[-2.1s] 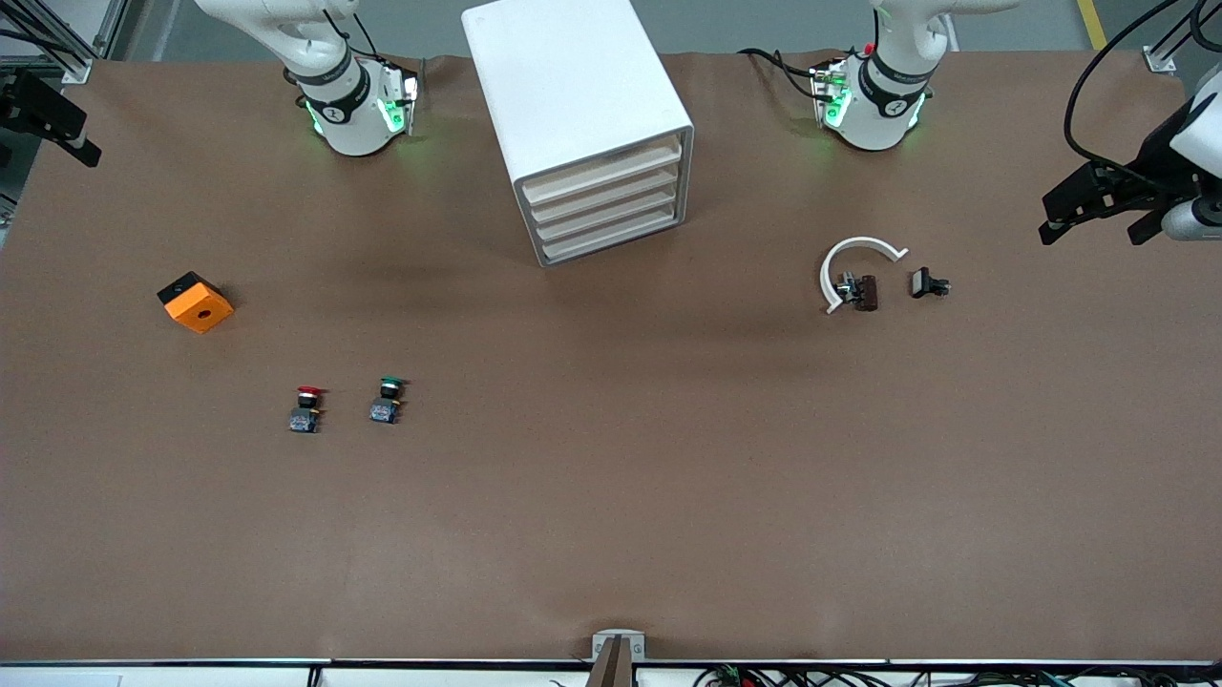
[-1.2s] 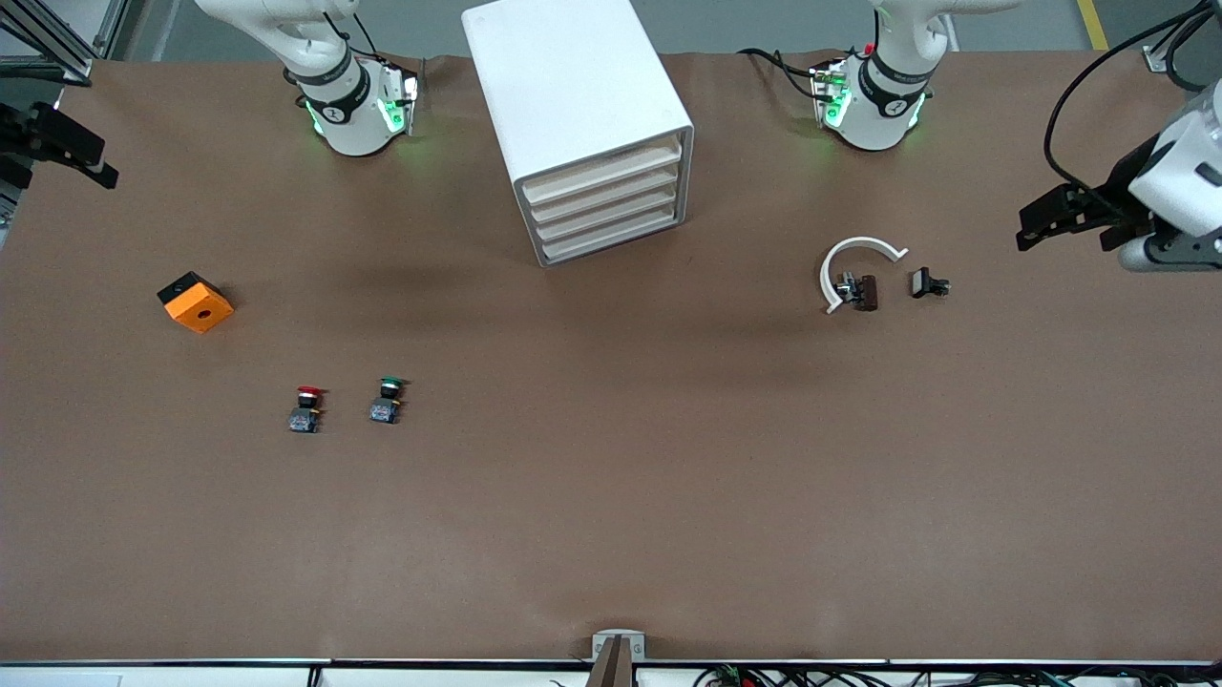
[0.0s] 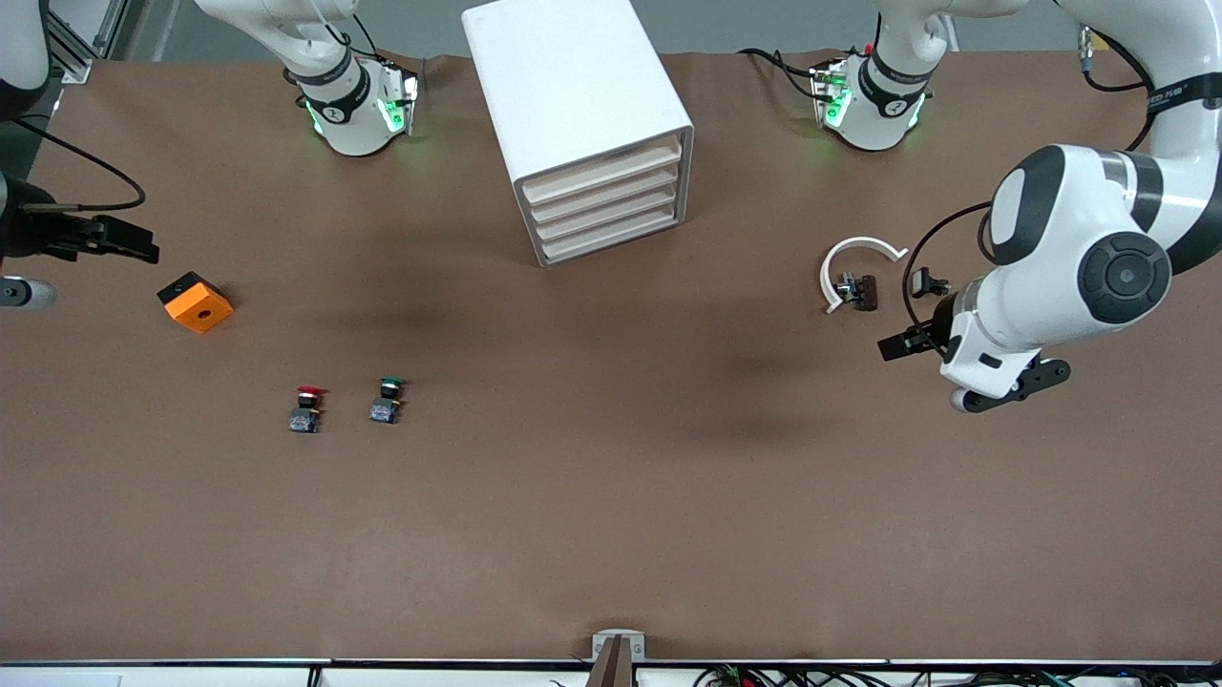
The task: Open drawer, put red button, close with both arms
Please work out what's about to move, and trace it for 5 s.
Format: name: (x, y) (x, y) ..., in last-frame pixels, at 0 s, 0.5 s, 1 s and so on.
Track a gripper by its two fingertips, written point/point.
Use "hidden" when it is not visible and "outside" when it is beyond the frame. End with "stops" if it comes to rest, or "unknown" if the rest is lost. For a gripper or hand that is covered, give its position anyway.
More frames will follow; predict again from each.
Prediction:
red push button: (305, 408) (305, 408) (305, 408) (305, 408) (305, 408) (307, 408) (308, 408) (309, 408) (305, 394) (300, 379) (296, 365)
robot's left gripper: (887, 349)/(945, 327) (845, 364)/(893, 329) (810, 364)/(843, 317) (763, 343)/(781, 291) (720, 296)/(733, 244) (702, 275)/(713, 224) (683, 258)/(690, 210) (672, 240)/(680, 196) (662, 231)/(673, 190) (662, 233)/(670, 198) (663, 221)/(668, 192)
robot's right gripper: (79, 253)/(154, 255) (143, 304)/(207, 306) (180, 338)/(237, 346) (233, 375)/(285, 385) (262, 407)/(310, 417) (274, 414)/(320, 423) (278, 417)/(321, 426) (293, 420)/(313, 424) (293, 420)/(313, 424) (291, 411)/(311, 417) (282, 376)/(303, 384)

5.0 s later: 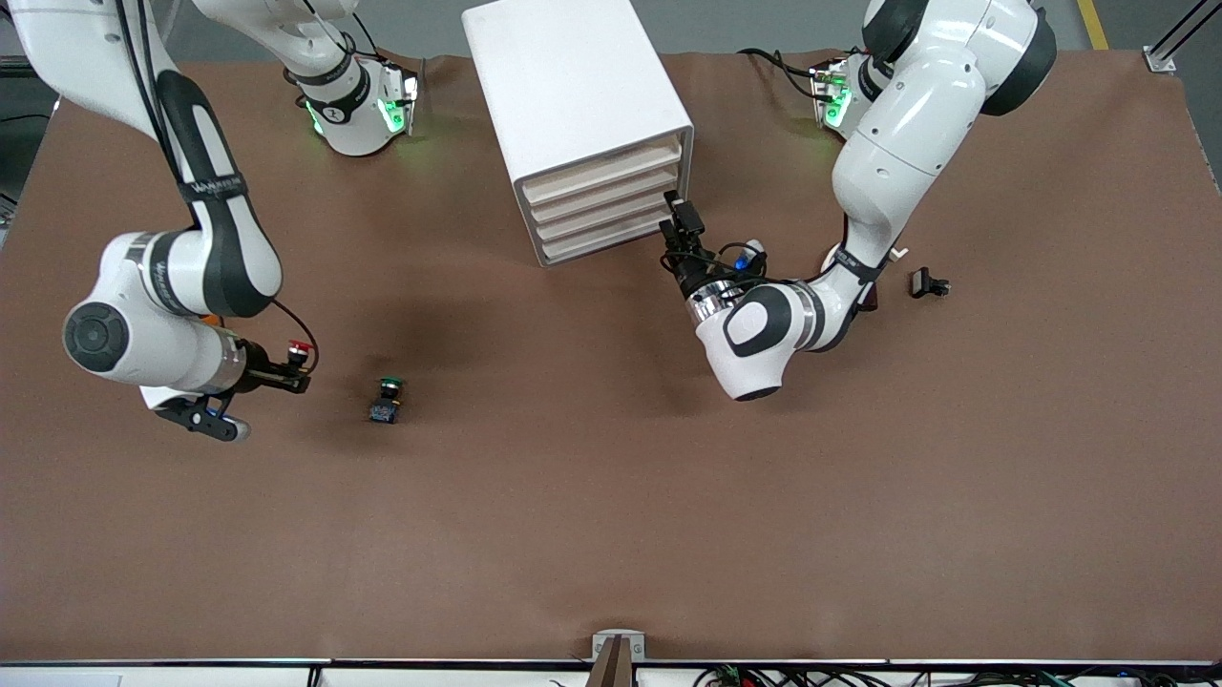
red push button: (296, 365) (291, 308) (287, 251) (314, 229) (340, 224) (367, 229) (413, 231) (476, 230) (539, 229) (575, 225) (611, 218)
white cabinet drawer: (590, 172) (590, 172) (590, 172) (590, 172) (591, 173) (592, 175) (596, 183) (603, 197) (611, 211) (614, 219) (617, 225)
robot's left gripper: (663, 220)/(668, 192) (662, 202)/(664, 183) (666, 188)/(667, 172) (661, 177)/(662, 166) (659, 175)/(659, 170) (659, 176)/(660, 172) (671, 196)/(671, 192) (684, 216)/(685, 212) (695, 235)/(696, 230) (701, 244)/(702, 239) (710, 260)/(711, 237)
robot's right gripper: (281, 375)/(302, 382) (267, 313)/(290, 323) (270, 260)/(293, 275) (291, 232)/(313, 251) (316, 224)/(337, 245) (336, 231)/(355, 254) (388, 246)/(405, 271) (425, 244)/(440, 269) (509, 230)/(520, 255) (549, 220)/(556, 245) (587, 217)/(591, 242)

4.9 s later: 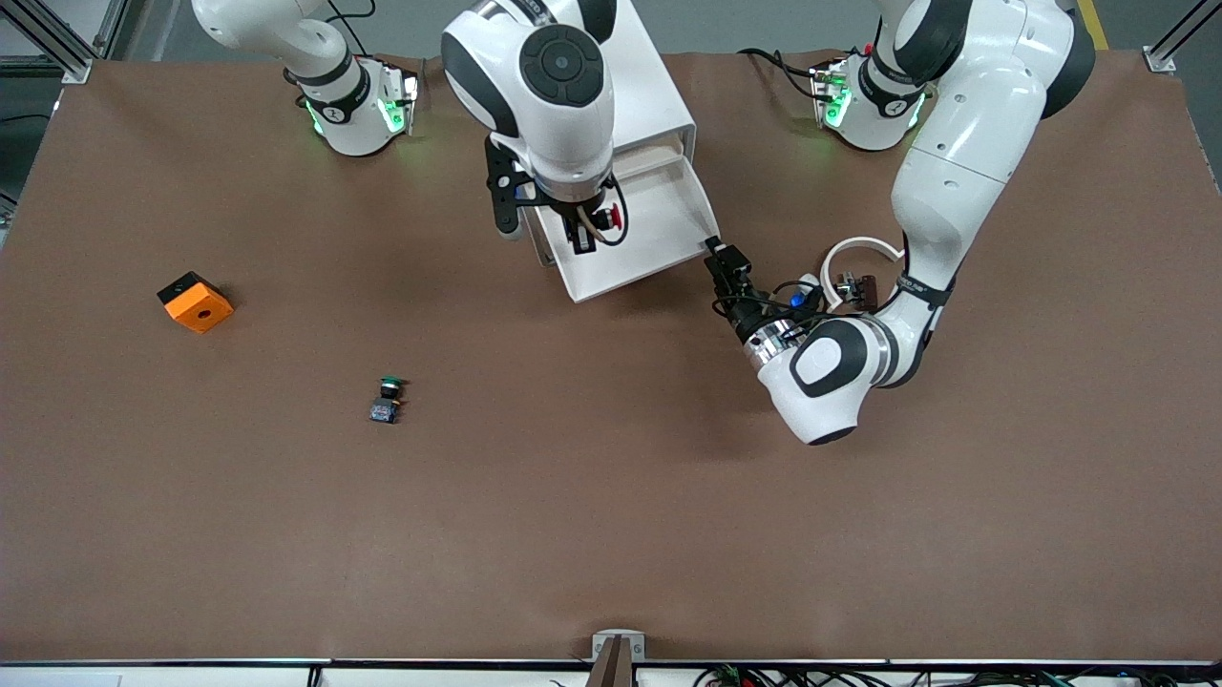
red push button: (600, 221) (640, 209) (659, 207) (666, 212) (671, 217) (666, 221) (662, 226) (660, 231) stops
robot's left gripper: (708, 256)/(709, 238) (714, 268)/(717, 235) (717, 268)/(724, 231) (743, 273)/(757, 225) (777, 320)/(803, 270) (800, 372)/(837, 328) (796, 399)/(839, 360) (787, 405)/(833, 370) (774, 401)/(824, 372) (768, 407)/(823, 389) (753, 404)/(807, 386)
robot's right gripper: (576, 216)/(580, 242) (623, 210)/(627, 234) (650, 203)/(655, 226) (666, 208)/(673, 229) (654, 218)/(660, 239) (647, 220)/(653, 240) (642, 226)/(648, 246) (640, 231)/(646, 251) (641, 233)/(647, 254) (621, 221)/(644, 267) (551, 234)/(591, 278)

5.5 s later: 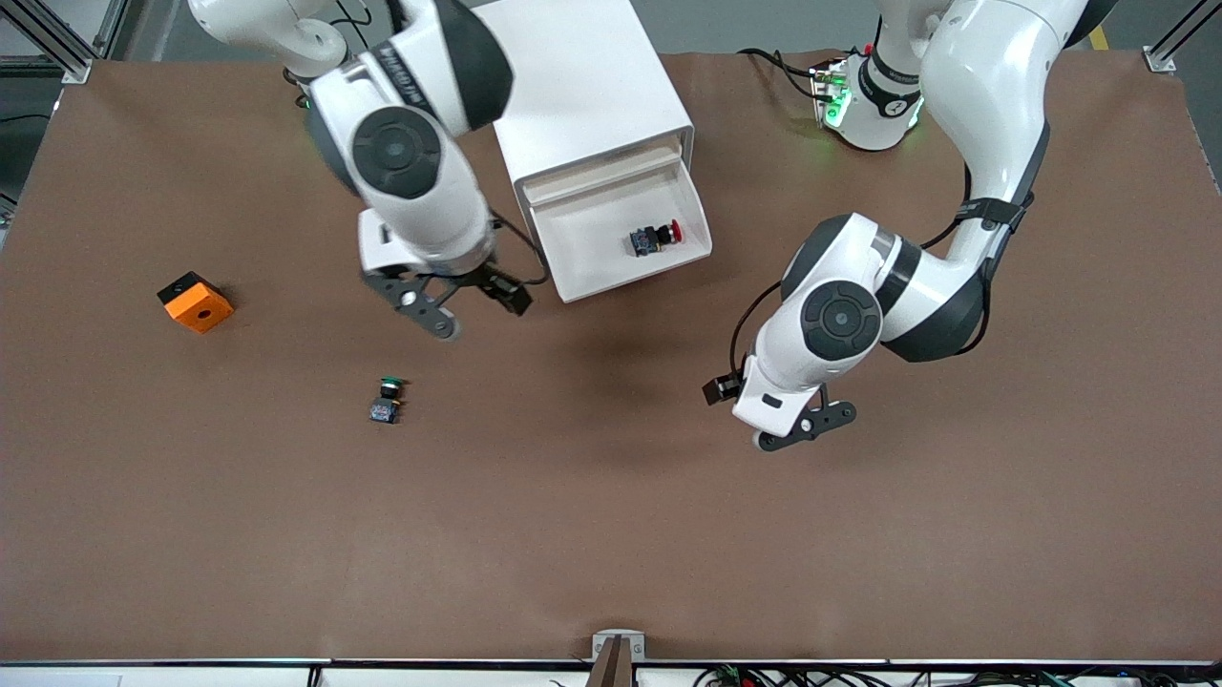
white cabinet drawer: (617, 225) (617, 225) (617, 225) (617, 225) (614, 219) (608, 208) (603, 197) (597, 185) (593, 177) stops
robot's left gripper: (719, 393)/(774, 373) (687, 370)/(740, 351) (650, 343)/(701, 323) (628, 327)/(676, 306) (615, 304)/(661, 283) (605, 289)/(652, 268) (590, 268)/(638, 250) (577, 246)/(626, 230) (571, 235)/(619, 220) (567, 228)/(614, 212) (564, 227)/(612, 210)
robot's right gripper: (454, 268)/(505, 305) (283, 288)/(347, 312) (143, 273)/(216, 283) (99, 266)/(174, 273) (75, 263)/(149, 271) (82, 262)/(155, 273) (75, 262)/(150, 272) (29, 234)/(109, 246) (5, 199)/(89, 210) (19, 187)/(103, 197) (35, 183)/(113, 191)

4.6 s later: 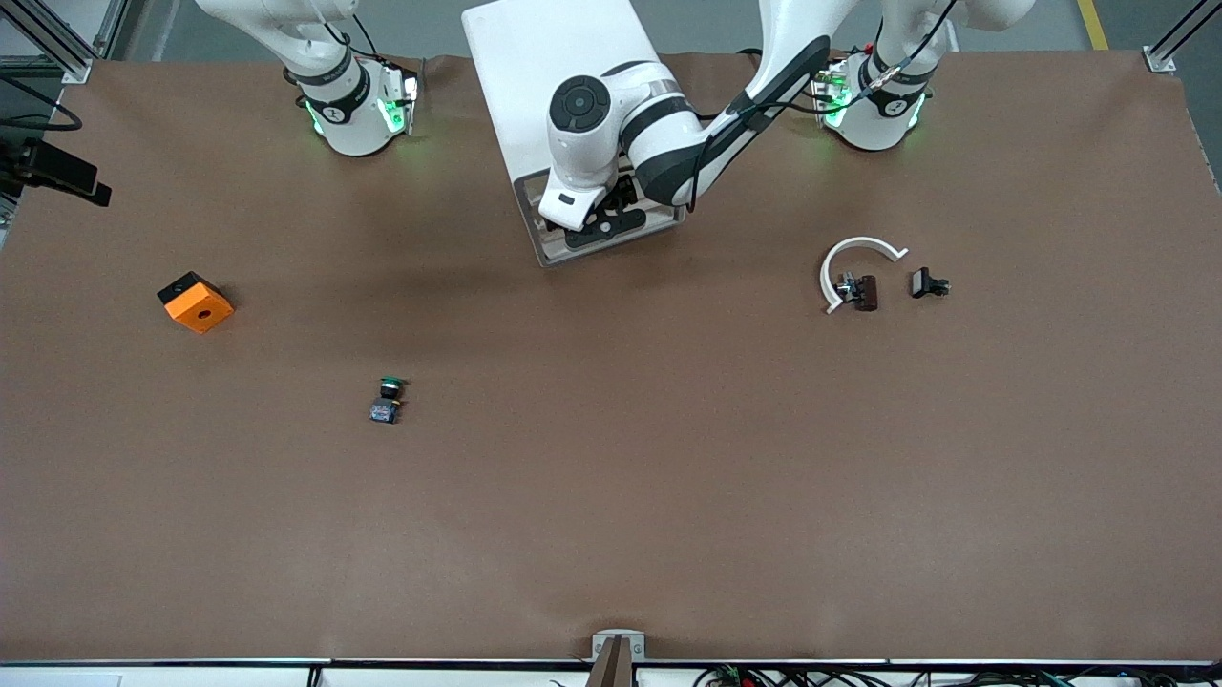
robot's left gripper: (566, 228)/(614, 212) (564, 227)/(611, 209) (563, 229)/(611, 211) (595, 285)/(641, 263) (660, 347)/(707, 323) (758, 403)/(804, 377) (837, 426)/(886, 405) (890, 429)/(942, 419) (937, 418)/(996, 413) (985, 409)/(1047, 401) (1041, 371)/(1108, 364)
robot's right gripper: (23, 188)/(105, 197) (36, 180)/(114, 188) (46, 171)/(122, 177) (39, 174)/(117, 181) (27, 172)/(107, 180) (10, 171)/(91, 179) (9, 175)/(92, 182) (12, 175)/(95, 181) (18, 170)/(100, 177) stops

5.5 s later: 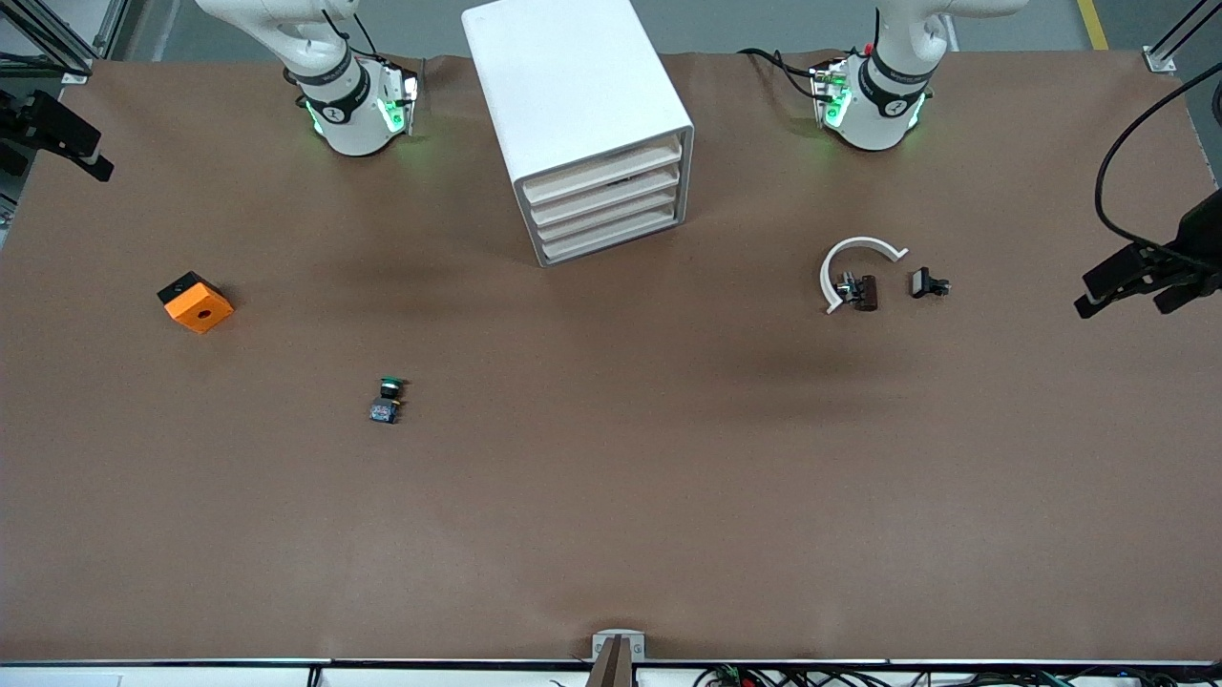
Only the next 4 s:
robot's left gripper: (1081, 314)/(1154, 309) (1066, 298)/(1143, 296) (1039, 296)/(1117, 295) (1053, 272)/(1132, 270) (1048, 262)/(1128, 261) (1046, 262)/(1126, 260) (1043, 265)/(1122, 263) (1051, 266)/(1131, 263) (1054, 242)/(1135, 238)

